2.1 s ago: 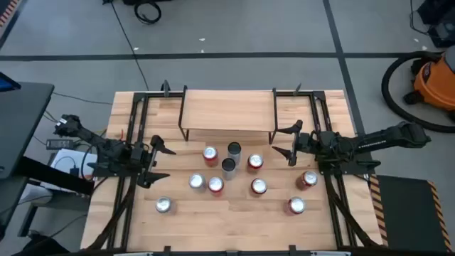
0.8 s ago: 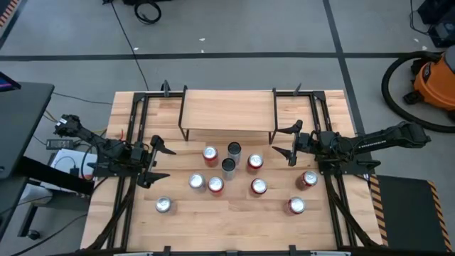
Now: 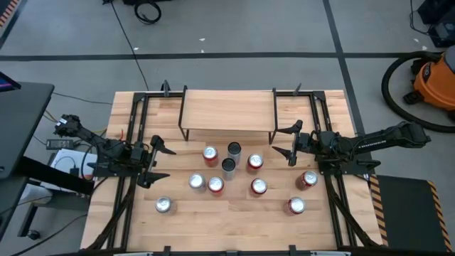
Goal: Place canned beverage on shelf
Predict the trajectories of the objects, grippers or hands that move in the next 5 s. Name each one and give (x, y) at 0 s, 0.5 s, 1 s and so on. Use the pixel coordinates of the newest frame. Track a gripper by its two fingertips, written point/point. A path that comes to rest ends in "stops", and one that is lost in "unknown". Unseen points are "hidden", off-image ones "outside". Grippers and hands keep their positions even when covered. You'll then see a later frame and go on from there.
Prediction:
robot's left gripper: (175, 154)/(169, 175) (175, 157)/(166, 175) (174, 149)/(165, 166) (175, 140)/(171, 158) (180, 140)/(179, 159) (190, 142)/(194, 160) (199, 141)/(202, 160) (209, 141)/(212, 159) (211, 145)/(214, 162) (208, 146)/(214, 161) (206, 146)/(211, 159)
robot's right gripper: (272, 146)/(275, 130) (272, 146)/(275, 130) (273, 146)/(275, 130) (284, 137)/(281, 124) (282, 134)/(281, 122) (268, 141)/(269, 127) (261, 143)/(266, 127) stops

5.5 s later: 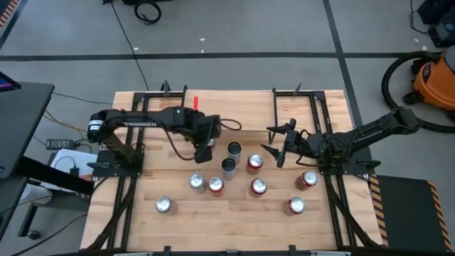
red soda can: (208, 144) (209, 132) (203, 112) (197, 101) (198, 102) (199, 102) (198, 102) (197, 99) (196, 98) stops
robot's left gripper: (207, 135)/(209, 149) (208, 120)/(211, 135) (199, 100)/(201, 114) (196, 94)/(198, 108) (196, 92)/(198, 109) (200, 82)/(204, 101) (193, 85)/(198, 104) (186, 81)/(191, 101) (183, 84)/(189, 103) (188, 80)/(196, 99) (185, 78)/(194, 96)

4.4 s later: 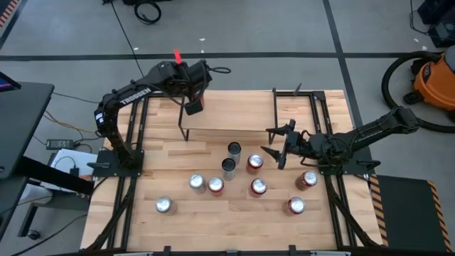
robot's left gripper: (188, 81)/(196, 100) (187, 79)/(195, 97) (187, 80)/(194, 98) (190, 82)/(198, 102) (199, 136)/(204, 158) (204, 168)/(209, 189) (193, 168)/(203, 186) (192, 170)/(202, 187) (194, 173)/(203, 190) (195, 173)/(202, 188) (195, 170)/(199, 184)
robot's right gripper: (260, 146)/(265, 130) (261, 147)/(265, 131) (261, 147)/(265, 130) (261, 147)/(265, 130) (262, 149)/(267, 132) (258, 155)/(263, 137) (253, 159)/(258, 140) stops

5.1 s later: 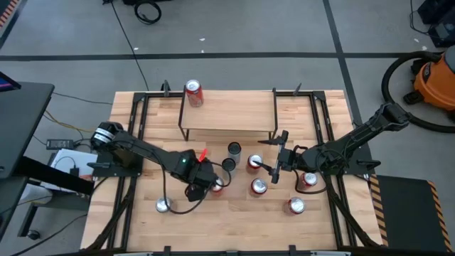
silver soda can: hidden hidden (208, 125) (214, 112) (214, 111) stops
robot's left gripper: (195, 169)/(199, 183) (196, 150)/(198, 165) (204, 110)/(206, 125) (210, 100)/(213, 113) (211, 96)/(214, 113) (212, 91)/(215, 111) (200, 99)/(206, 121) (192, 112)/(201, 132) (191, 105)/(201, 122) (194, 96)/(205, 112) (194, 96)/(206, 112)
robot's right gripper: (253, 161)/(257, 142) (252, 159)/(257, 140) (251, 157)/(256, 139) (251, 156)/(256, 138) (251, 157)/(256, 139) (251, 157)/(256, 139) (250, 158)/(255, 140) (236, 155)/(241, 137) (227, 120)/(233, 104) (223, 104)/(229, 89) (221, 108)/(226, 92)

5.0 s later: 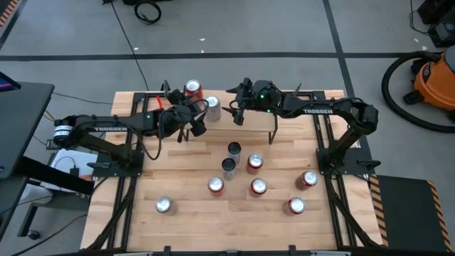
robot's left gripper: (194, 96)/(206, 112) (195, 97)/(206, 113) (193, 97)/(205, 113) (192, 97)/(204, 112) (191, 95)/(204, 111) (190, 95)/(202, 111) (190, 95)/(202, 110) (190, 92)/(203, 107) (189, 93)/(202, 107) (188, 94)/(200, 108) (185, 93)/(197, 108)
robot's right gripper: (221, 109)/(225, 93) (219, 117)/(222, 101) (223, 103)/(229, 87) (220, 103)/(225, 87) (217, 117)/(221, 101) (220, 114)/(222, 99) (217, 116)/(218, 101) (216, 122)/(218, 107) stops

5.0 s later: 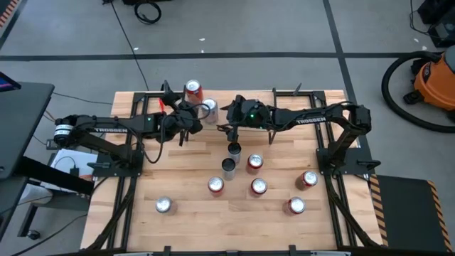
silver soda can: (210, 111) (210, 111) (210, 111) (210, 106) (210, 101) (210, 98) stops
robot's left gripper: (185, 93)/(197, 108) (191, 109)/(201, 126) (192, 116)/(203, 132) (183, 112)/(195, 129) (184, 112)/(195, 129) (184, 113)/(196, 130) (184, 114)/(196, 131) (191, 128)/(199, 146) (194, 136)/(200, 154) stops
robot's right gripper: (217, 125)/(221, 109) (218, 138)/(219, 121) (209, 141)/(209, 123) (205, 136)/(207, 119) (207, 125)/(210, 109) (208, 120)/(211, 104) (208, 119)/(212, 103) (219, 123)/(221, 105) (231, 153)/(228, 135) (234, 158)/(231, 141) (234, 158)/(232, 146)

